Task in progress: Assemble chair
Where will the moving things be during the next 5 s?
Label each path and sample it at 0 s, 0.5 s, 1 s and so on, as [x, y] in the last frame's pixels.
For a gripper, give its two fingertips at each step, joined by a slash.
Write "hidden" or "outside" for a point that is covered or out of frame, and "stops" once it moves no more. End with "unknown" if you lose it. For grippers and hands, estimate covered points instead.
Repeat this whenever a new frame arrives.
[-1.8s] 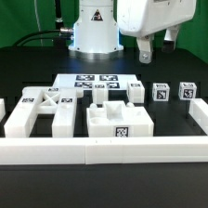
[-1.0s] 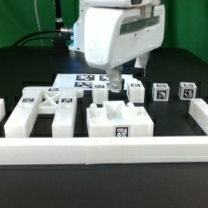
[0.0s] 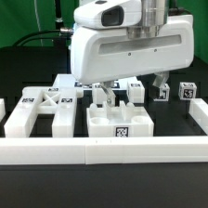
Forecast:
white chair seat: [120, 121] [120, 121] [120, 121] [119, 121] [118, 121] [128, 121] [149, 123] [171, 125] stops
gripper: [116, 104]/[150, 97] [119, 107]/[158, 104] [122, 123]/[159, 119] [126, 126]/[156, 122] [140, 124]/[142, 124] [140, 124]/[142, 124] [173, 127]/[175, 126] [193, 130]/[194, 130] [195, 130]/[197, 130] [169, 110]/[202, 106] [143, 86]/[179, 82]

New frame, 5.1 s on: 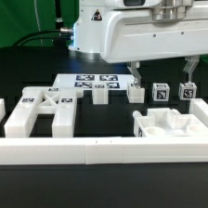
white chair leg: [136, 91] [136, 91] [136, 91] [136, 91] [136, 91] hidden hidden hidden hidden hidden [147, 67]
gripper: [143, 86]/[180, 82] [136, 87]/[171, 84] [125, 87]/[159, 85] [115, 83]/[148, 82] [116, 85]/[149, 83] [116, 88]/[147, 87] [117, 92]/[148, 91] [126, 94]/[140, 93] [128, 89]/[142, 88] [132, 75]/[147, 73] [139, 67]/[154, 66]

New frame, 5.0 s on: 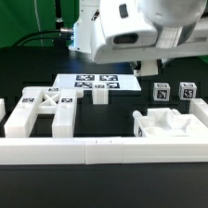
white chair leg: [147, 67] [155, 70] [163, 74] [180, 79] [189, 82] [195, 92] [199, 99] [200, 105] [200, 108] stops
gripper: [139, 67]/[154, 66] [140, 70]/[157, 68] [157, 64]/[175, 62] [172, 65]/[190, 63] [176, 66]/[194, 65] [188, 74]/[206, 73] [189, 82]/[206, 80] [191, 88]/outside [190, 94]/outside [180, 93]/outside [181, 81]/outside

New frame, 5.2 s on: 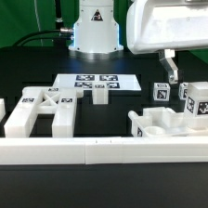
white chair seat: [170, 124] [170, 124] [170, 124] [170, 124] [172, 125] [178, 125] [182, 125] stops
white chair leg: [200, 109] [200, 109] [200, 109] [201, 109] [202, 110] [205, 110] [206, 111] stops
gripper: [181, 81]/outside [180, 87]/outside [180, 97]/outside [192, 97]/outside [192, 97]/outside [199, 97]/outside [201, 97]/outside [202, 96]/outside [196, 94]/outside [192, 94]/outside [193, 97]/outside

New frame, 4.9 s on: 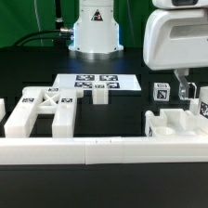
gripper: [192, 96]/outside [196, 97]/outside [201, 97]/outside [202, 97]/outside [205, 95]/outside [199, 95]/outside [191, 95]/outside [195, 97]/outside [199, 98]/outside [206, 97]/outside [205, 96]/outside

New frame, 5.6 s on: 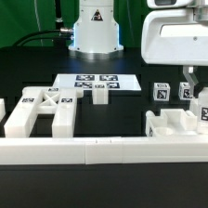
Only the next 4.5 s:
gripper: [201, 96]/outside [204, 95]/outside [200, 93]/outside [190, 94]/outside [188, 97]/outside [195, 100]/outside [205, 99]/outside [204, 99]/outside [204, 97]/outside [204, 96]/outside

